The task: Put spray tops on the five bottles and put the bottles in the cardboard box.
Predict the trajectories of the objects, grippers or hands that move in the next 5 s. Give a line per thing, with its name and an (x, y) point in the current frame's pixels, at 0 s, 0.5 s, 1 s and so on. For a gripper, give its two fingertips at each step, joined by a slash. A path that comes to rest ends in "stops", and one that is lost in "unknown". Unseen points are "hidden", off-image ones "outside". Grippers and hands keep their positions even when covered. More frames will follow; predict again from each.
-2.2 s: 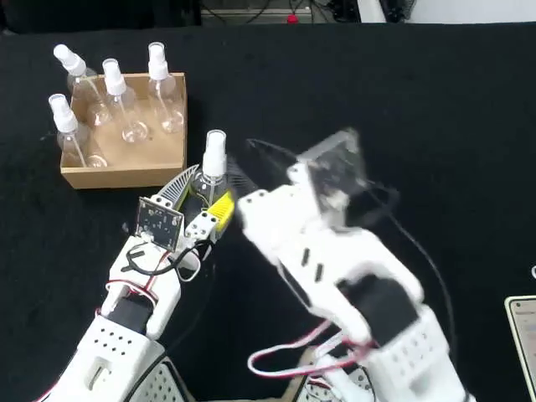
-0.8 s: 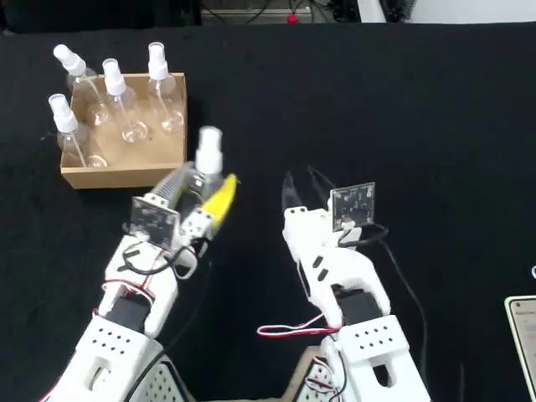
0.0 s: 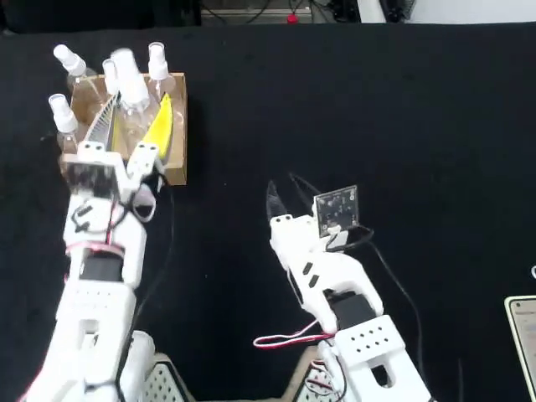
clear spray bottle with white top: (135, 105) (146, 102) (141, 104) (147, 112) (155, 119) (161, 125) (165, 129) (163, 129) (157, 130) stops
left gripper: (118, 92)/(167, 94) (130, 90)/(173, 92) (124, 85)/(168, 86) (131, 94)/(173, 95) (140, 104)/(179, 103) (147, 109)/(184, 111) (151, 115)/(187, 117) (148, 115)/(184, 117) (141, 117)/(177, 117) (139, 118)/(175, 118) (143, 118)/(180, 118)

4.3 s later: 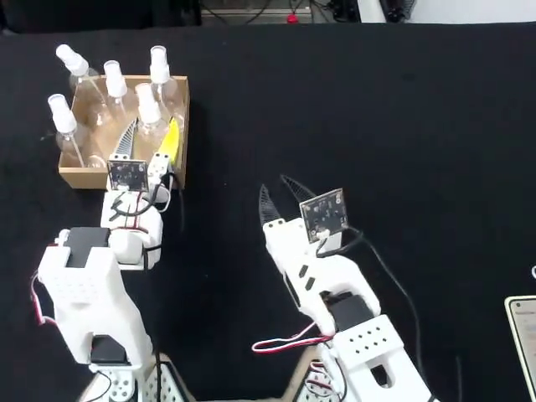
clear spray bottle with white top: (153, 130) (157, 131) (160, 131) (161, 131) (162, 144) (164, 146) (167, 145) (167, 146) (162, 144) (157, 141) (154, 142)
left gripper: (137, 117)/(173, 117) (141, 118)/(178, 118) (145, 119)/(183, 119) (146, 119)/(184, 119) (147, 130)/(194, 129) (147, 133)/(196, 132) (147, 132)/(196, 134) (146, 129)/(195, 130) (143, 125)/(193, 125) (141, 122)/(192, 122) (133, 121)/(184, 120)

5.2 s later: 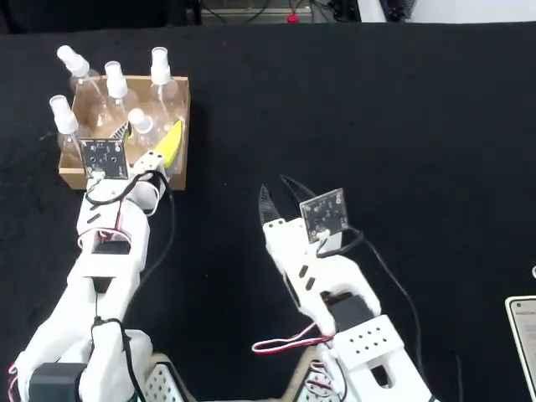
left gripper: (129, 121)/(180, 120) (117, 120)/(169, 120) (110, 118)/(162, 118) (106, 125)/(161, 125) (103, 156)/(154, 154) (100, 197)/(139, 190) (97, 239)/(125, 227) stops
right gripper: (263, 184)/(281, 174) (263, 184)/(281, 174) (263, 184)/(281, 174) (263, 184)/(281, 174) (272, 183)/(288, 174) (293, 179)/(308, 173) (315, 176)/(327, 172) (320, 213)/(333, 207) (325, 250)/(339, 243) (328, 272)/(343, 265) (328, 272)/(343, 265)

